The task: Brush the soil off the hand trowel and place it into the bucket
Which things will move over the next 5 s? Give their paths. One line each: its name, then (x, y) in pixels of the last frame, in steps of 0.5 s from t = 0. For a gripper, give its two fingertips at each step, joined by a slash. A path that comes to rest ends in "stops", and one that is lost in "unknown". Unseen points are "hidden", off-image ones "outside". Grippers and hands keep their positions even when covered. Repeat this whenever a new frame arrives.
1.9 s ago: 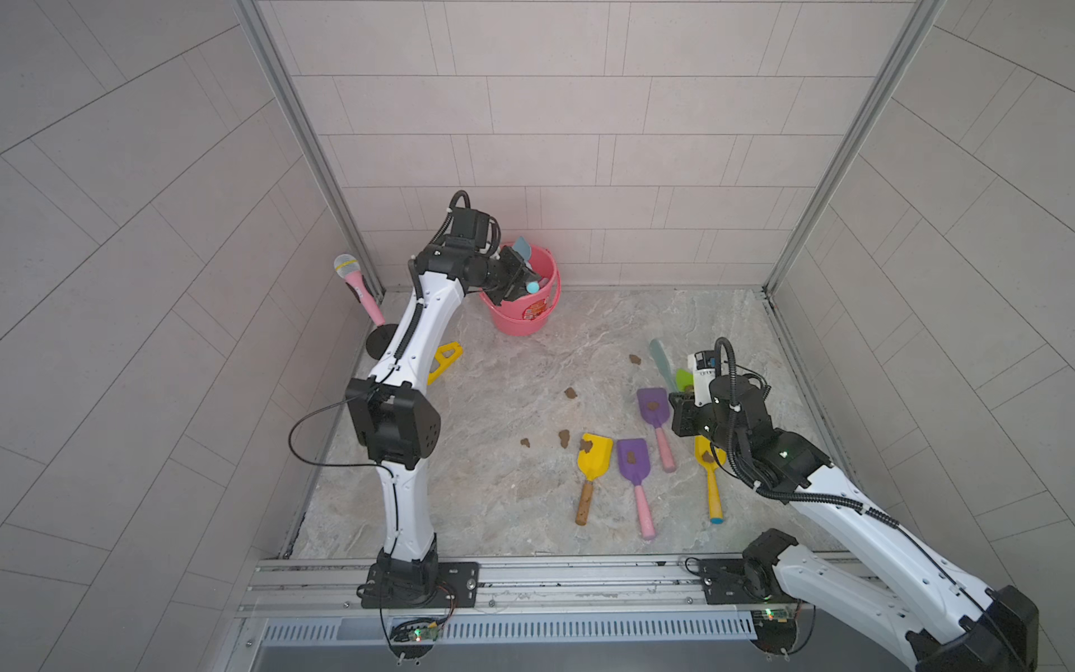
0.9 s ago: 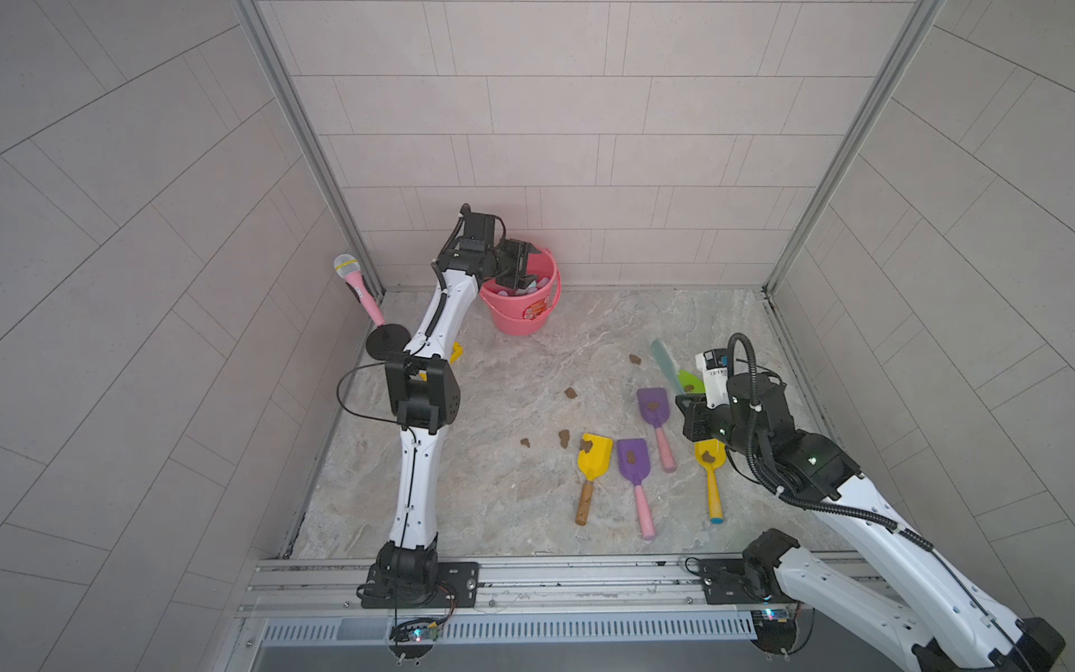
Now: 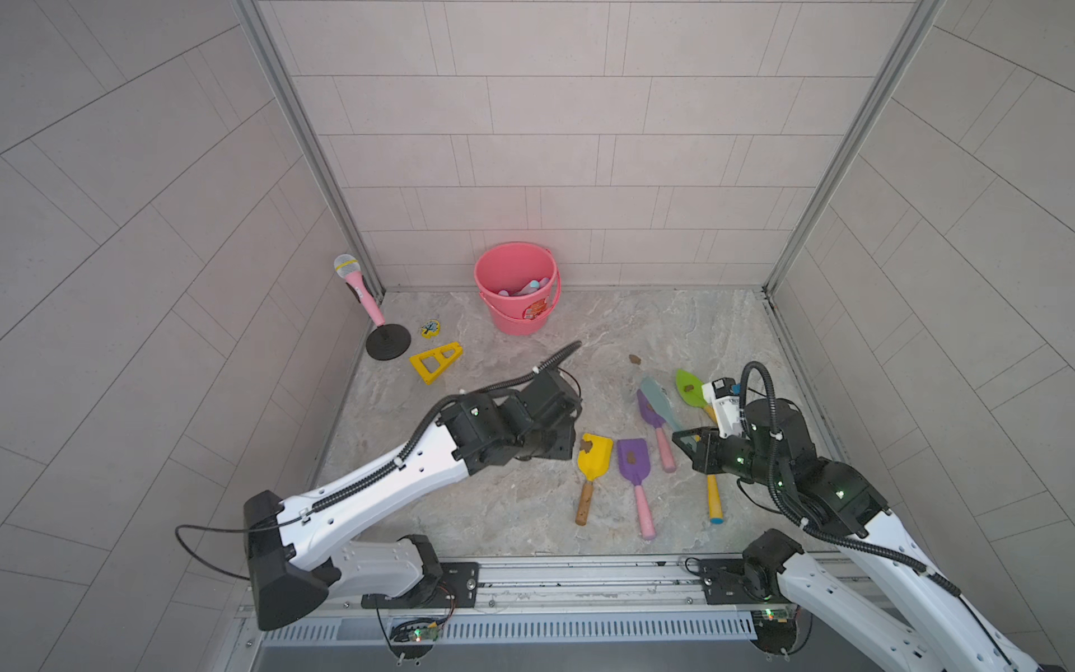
yellow trowel with wooden handle: (591, 470) (591, 470) (591, 470) (587, 469) (576, 464) (562, 439) hidden hidden hidden (561, 438) (561, 436)
pale teal brush: (667, 417) (674, 428) (679, 435) (677, 431) (669, 421) (632, 423) (608, 435) (601, 439) (609, 427) stops
brown soil clump: (584, 445) (584, 445) (584, 445) (584, 445) hidden hidden hidden hidden hidden (613, 298) (624, 303)
robot's left gripper: (552, 435)/(575, 437) (580, 500)/(603, 511) (576, 505)/(601, 516) (575, 508)/(591, 514) (569, 511)/(580, 515) (539, 467)/(550, 471) stops
robot's right gripper: (674, 437)/(675, 437) (680, 451)/(682, 452) (684, 456)/(686, 456) (687, 453)/(689, 453) (683, 442)/(684, 443) (636, 439)/(637, 439) (608, 448)/(608, 448) (600, 450)/(601, 450) (611, 435)/(612, 435) (612, 430)/(613, 431) (600, 446)/(601, 446)

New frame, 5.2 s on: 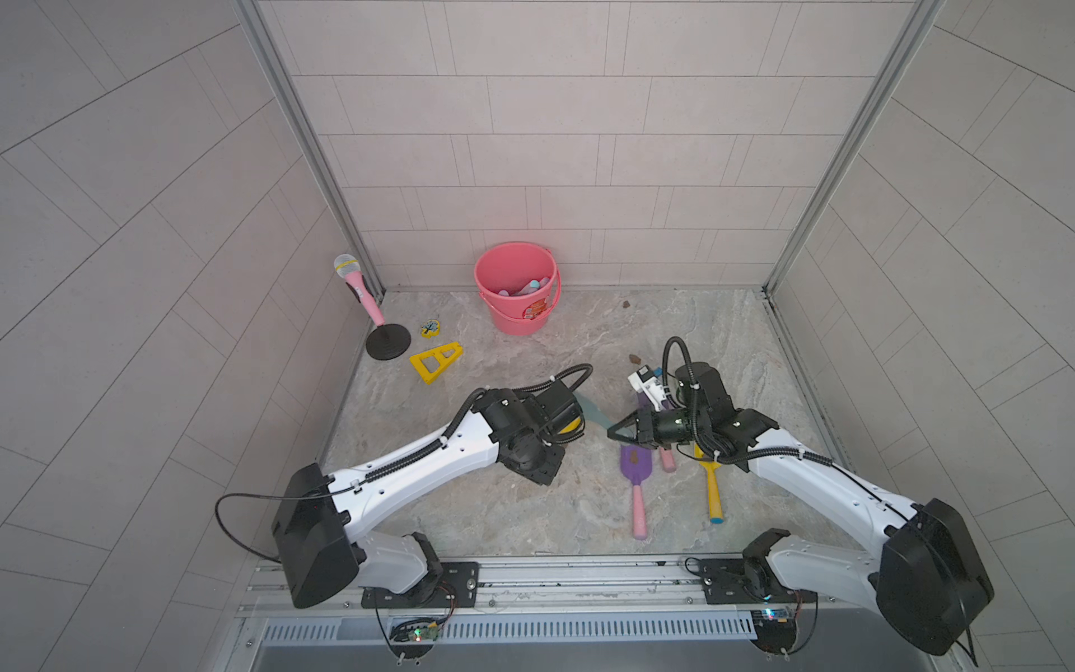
yellow trowel with wooden handle: (561, 435) (564, 422) (562, 417) (560, 439) (562, 441) (558, 438) (553, 438) (543, 425) (545, 419) (546, 400) (547, 375)
pale teal brush: (606, 423) (670, 395) (614, 437) (603, 444) (613, 417) (611, 431) (608, 426) (617, 395) (599, 412) (615, 413) (647, 402)
robot's right gripper: (610, 432)/(611, 433) (671, 414)/(672, 414) (629, 458)/(630, 456) (610, 447)/(610, 445) (640, 421)/(641, 419) (616, 442)/(616, 440) (621, 417)/(621, 415) (631, 398)/(632, 396) (600, 425)/(601, 425) (582, 436)/(582, 437) (640, 409)/(641, 409)

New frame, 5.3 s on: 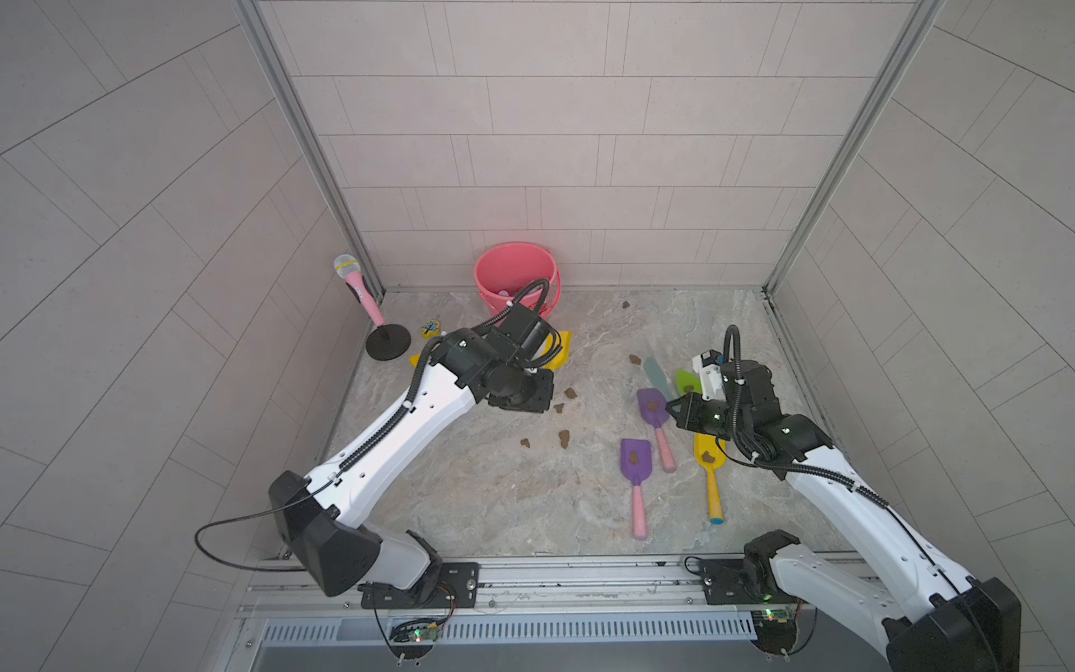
yellow trowel with wooden handle: (548, 358) (535, 272) (532, 278) stops
pale teal brush: (669, 395) (675, 398) (679, 397) (684, 398) (685, 397) (691, 403) (698, 417) (705, 433) (710, 445) (705, 444) (697, 442)
robot's left gripper: (535, 400)/(547, 400) (549, 284)/(556, 275) (556, 272)/(558, 262) (553, 269)/(553, 254) (545, 268)/(548, 256) (590, 371)/(600, 369) (616, 478)/(641, 486) (619, 506)/(646, 518) (621, 511)/(645, 523) (610, 518)/(624, 525) (594, 511)/(605, 518)
robot's right gripper: (668, 406)/(669, 406) (675, 411)/(677, 412) (679, 414)/(681, 414) (687, 417)/(688, 417) (687, 414)/(689, 415) (690, 418)/(691, 418) (699, 449)/(701, 450) (706, 459)/(707, 460) (707, 459)/(709, 460) (710, 456)/(711, 457) (697, 458)/(698, 458)

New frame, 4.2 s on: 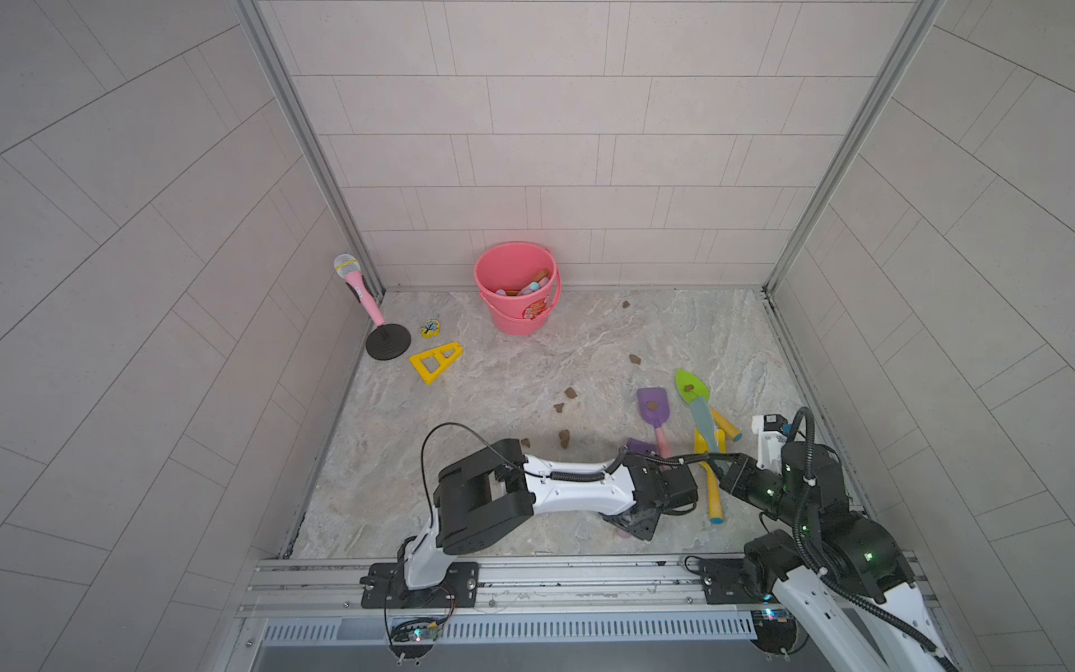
purple trowel with pink handle: (633, 479) (626, 473) (602, 465) (564, 457) hidden hidden hidden hidden (543, 445) (529, 448) (530, 453)
pale teal brush: (710, 445) (702, 443) (676, 452) (633, 471) (623, 463) (616, 459) (612, 462) (614, 453) (620, 435) (590, 456) (577, 462)
robot's left gripper: (619, 515)/(635, 524) (607, 519)/(618, 525) (573, 508)/(584, 515) (537, 503)/(549, 509) (529, 503)/(540, 509) (528, 508)/(539, 515) (529, 506)/(540, 513) (529, 503)/(540, 510) (529, 490)/(541, 494) (505, 499)/(518, 501) (509, 508)/(522, 510)
robot's right gripper: (708, 458)/(709, 458) (710, 455)/(711, 456) (677, 461)/(678, 461) (629, 489)/(630, 489) (608, 474)/(609, 474) (632, 452)/(633, 452) (610, 481)/(611, 481) (611, 466)/(612, 466) (641, 438)/(643, 437) (608, 468)/(609, 466) (585, 465)/(585, 463)

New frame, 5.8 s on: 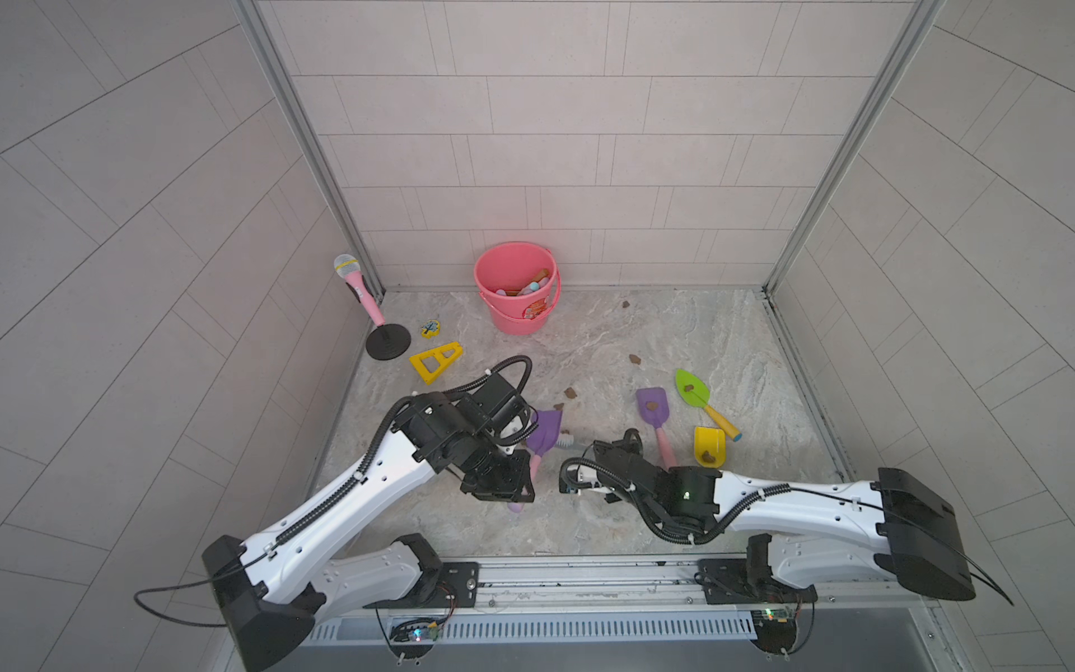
purple trowel with pink handle: (537, 449) (544, 452) (532, 450) (512, 423) (512, 425) (516, 433) (532, 364) (533, 296) (531, 280) stops
pale teal brush: (590, 445) (588, 444) (610, 393) (581, 425) (561, 440) (573, 418) (621, 411) (646, 410) (662, 410) (671, 413) (676, 416)
robot's left gripper: (521, 499)/(533, 499) (529, 503)/(541, 502) (514, 500)/(526, 502) (490, 471)/(503, 475) (486, 470)/(499, 475) (483, 474)/(495, 480) (505, 433)/(518, 437) (537, 329)/(547, 324) (549, 288)/(554, 278) (540, 280)/(541, 270) (539, 281)/(540, 266)
robot's right gripper: (597, 449)/(597, 447) (592, 439)/(592, 437) (628, 407)/(629, 405) (595, 439)/(595, 438) (563, 447)/(563, 447) (576, 428)/(577, 428) (636, 411)/(637, 412) (649, 422)/(651, 422) (665, 422)/(667, 422) (674, 430)/(675, 430) (677, 433)/(679, 434)

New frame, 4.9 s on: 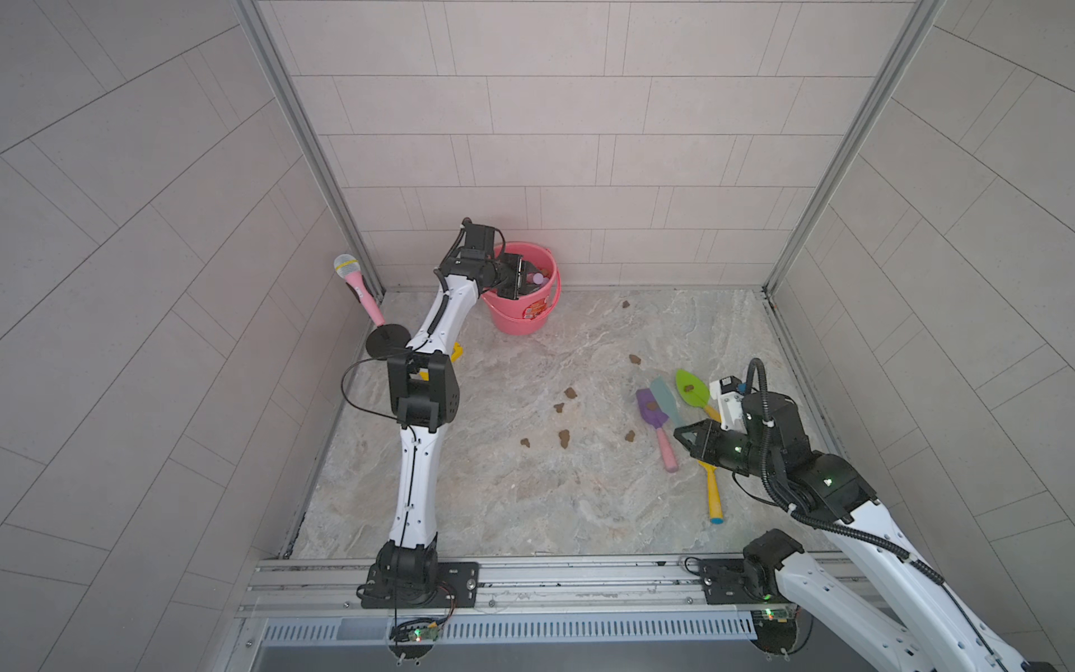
purple trowel with pink handle: (657, 422) (657, 422) (657, 422) (657, 422) (657, 422) (659, 422) (656, 420) (605, 380) (574, 413) (563, 431) (556, 442)
pale teal brush: (675, 417) (677, 415) (711, 402) (739, 396) (750, 398) (748, 398) (738, 394) (687, 380) (628, 402) (608, 432) (596, 450)
robot's left gripper: (539, 282)/(540, 270) (535, 269)/(539, 254) (599, 384)/(614, 381) (645, 449)/(669, 451) (657, 450)/(688, 456) (651, 455)/(669, 459) (647, 454)/(658, 457) (592, 419)/(604, 422) (549, 439)/(561, 446) (526, 467)/(537, 475) (524, 474)/(534, 482)
robot's right gripper: (676, 433)/(678, 433) (679, 430)/(681, 431) (698, 419)/(700, 420) (735, 419)/(736, 420) (743, 419)/(744, 420) (741, 419)/(742, 420) (738, 418)/(740, 419) (683, 397)/(684, 398) (628, 411)/(629, 411) (600, 450)/(601, 451) (604, 459)/(605, 459)

